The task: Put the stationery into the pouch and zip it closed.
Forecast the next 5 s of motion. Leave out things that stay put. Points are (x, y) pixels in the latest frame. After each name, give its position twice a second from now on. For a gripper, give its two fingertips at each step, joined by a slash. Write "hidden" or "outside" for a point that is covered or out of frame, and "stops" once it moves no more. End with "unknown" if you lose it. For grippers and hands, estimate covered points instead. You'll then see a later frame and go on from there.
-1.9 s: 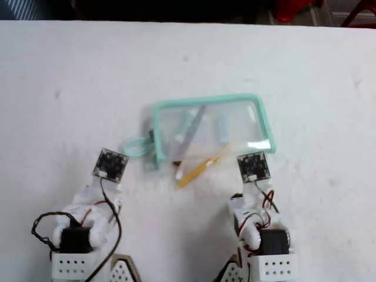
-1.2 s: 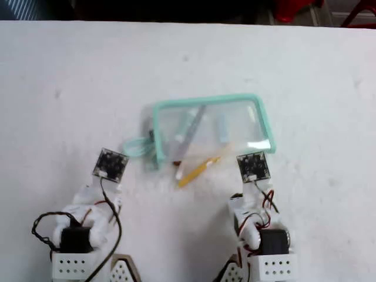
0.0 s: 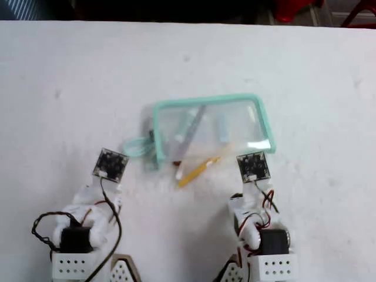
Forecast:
left gripper: (108, 192)/(112, 193) (108, 192)/(112, 193) (108, 192)/(112, 193) (108, 192)/(112, 193) (108, 192)/(112, 193) (108, 192)/(112, 193) (105, 191)/(109, 192) (93, 184)/(97, 185) (83, 172)/(87, 173) (65, 171)/(69, 170) (65, 171)/(69, 171)
right gripper: (241, 193)/(246, 192) (241, 193)/(246, 192) (241, 193)/(246, 192) (241, 193)/(246, 192) (241, 192)/(245, 191) (241, 181)/(245, 180) (240, 154)/(244, 153) (237, 145)/(241, 144) (226, 162)/(230, 160) (225, 163)/(229, 161) (220, 168)/(224, 165)

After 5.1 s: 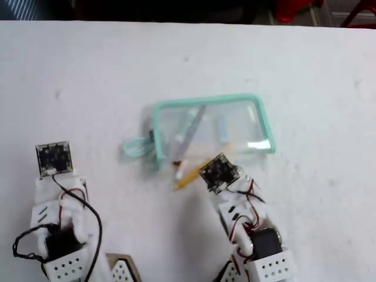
clear pouch with teal trim: (213, 130) (213, 130) (213, 130) (213, 130) (213, 130) (213, 130) (213, 130) (213, 130) (213, 130) (213, 127) (219, 120)
left gripper: (65, 172)/(69, 171) (59, 174)/(63, 173) (59, 173)/(64, 172) (56, 166)/(61, 165) (49, 168)/(54, 167) (44, 172)/(49, 170) (43, 172)/(48, 170) (43, 172)/(48, 170) (43, 172)/(48, 170) (44, 171)/(49, 170) (51, 167)/(60, 166)
right gripper: (219, 169)/(223, 166) (207, 161)/(214, 155) (199, 155)/(211, 143) (188, 159)/(201, 146) (154, 162)/(165, 146) (135, 152)/(146, 130) (131, 156)/(139, 137) (133, 152)/(138, 142) (134, 138)/(137, 134) (135, 106)/(138, 101) (148, 74)/(152, 69)

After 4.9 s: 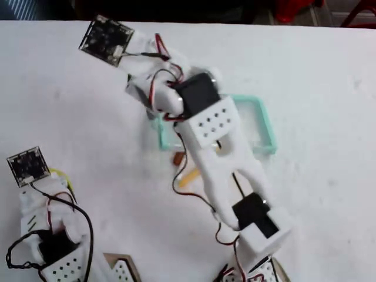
clear pouch with teal trim: (216, 123) (232, 107) (247, 96) (258, 95) (254, 108) (232, 131) (198, 144) (173, 155) (178, 159) (177, 169) (188, 162)
left gripper: (45, 170)/(49, 169) (78, 152)/(102, 154) (101, 139)/(136, 143) (109, 135)/(140, 140) (116, 130)/(148, 138) (132, 134)/(164, 146) (139, 135)/(169, 149) (144, 138)/(174, 154) (144, 145)/(177, 170) (133, 143)/(166, 165) (152, 146)/(182, 171)
right gripper: (140, 82)/(144, 77) (181, 42)/(185, 37) (209, 15)/(215, 11) (220, 8)/(227, 4) (227, 2)/(238, 1) (220, 1)/(235, 0) (191, 4)/(203, 0) (166, 14)/(177, 8) (162, 56)/(175, 48) (175, 104)/(182, 95) (185, 111)/(191, 102)

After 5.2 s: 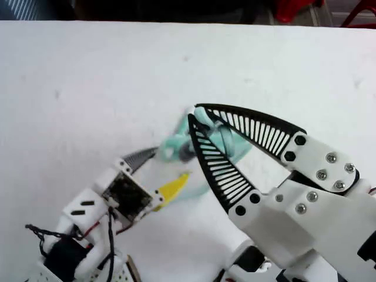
clear pouch with teal trim: (193, 160) (189, 170) (183, 164) (163, 153) (141, 139) (137, 132) stops
yellow pen: hidden hidden (200, 163) (193, 164) (193, 170) (193, 170) hidden hidden hidden (193, 170) hidden
left gripper: (159, 147)/(189, 173) (170, 157)/(195, 182) (166, 166)/(177, 179) (143, 154)/(152, 166) (120, 138)/(131, 146) (123, 131)/(134, 134) stops
right gripper: (189, 114)/(195, 105) (187, 113)/(193, 105) (158, 110)/(167, 102) (151, 113)/(159, 104) (143, 114)/(151, 105) (140, 108)/(149, 99) (145, 115)/(165, 96) (141, 136)/(177, 100) (139, 146)/(163, 120) (129, 145)/(147, 121) (132, 141)/(143, 127)

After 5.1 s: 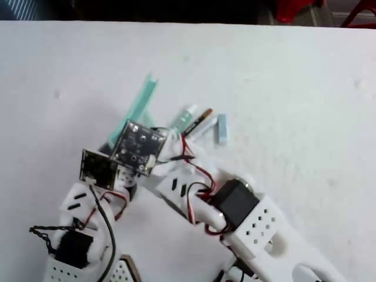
left gripper: (125, 133)/(135, 136) (123, 135)/(137, 139) (120, 141)/(144, 151) (119, 144)/(143, 153) (120, 144)/(130, 148) (123, 144)/(133, 148) (126, 144)/(136, 148) (125, 143)/(135, 147) (126, 144)/(136, 148) stops
right gripper: (133, 140)/(143, 129) (141, 134)/(146, 128) (146, 133)/(151, 127) (148, 134)/(154, 129) (150, 137)/(155, 131) (149, 128)/(154, 122) (148, 119)/(153, 113) (146, 110)/(151, 104) (153, 101)/(158, 95) (162, 96)/(176, 84) (169, 94)/(196, 71)

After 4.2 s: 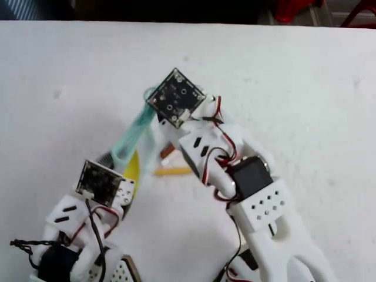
clear pouch with teal trim: (140, 135) (140, 135) (140, 136) (138, 135) (134, 132) (133, 130) (128, 126) (124, 121) (120, 120) stops
left gripper: (126, 145)/(136, 149) (127, 145)/(137, 149) (127, 146)/(137, 150) (125, 144)/(135, 148) (117, 139)/(132, 142) (113, 137)/(132, 139) (111, 131)/(127, 133) (108, 126)/(122, 127) (99, 130)/(128, 130) stops
right gripper: (158, 98)/(163, 92) (165, 95)/(184, 79) (172, 93)/(204, 66) (183, 97)/(225, 61) (193, 133)/(231, 101) (191, 163)/(220, 136) (189, 172)/(213, 145) (187, 180)/(205, 154) (186, 182)/(200, 158) (186, 180)/(198, 160) (187, 178)/(198, 161)

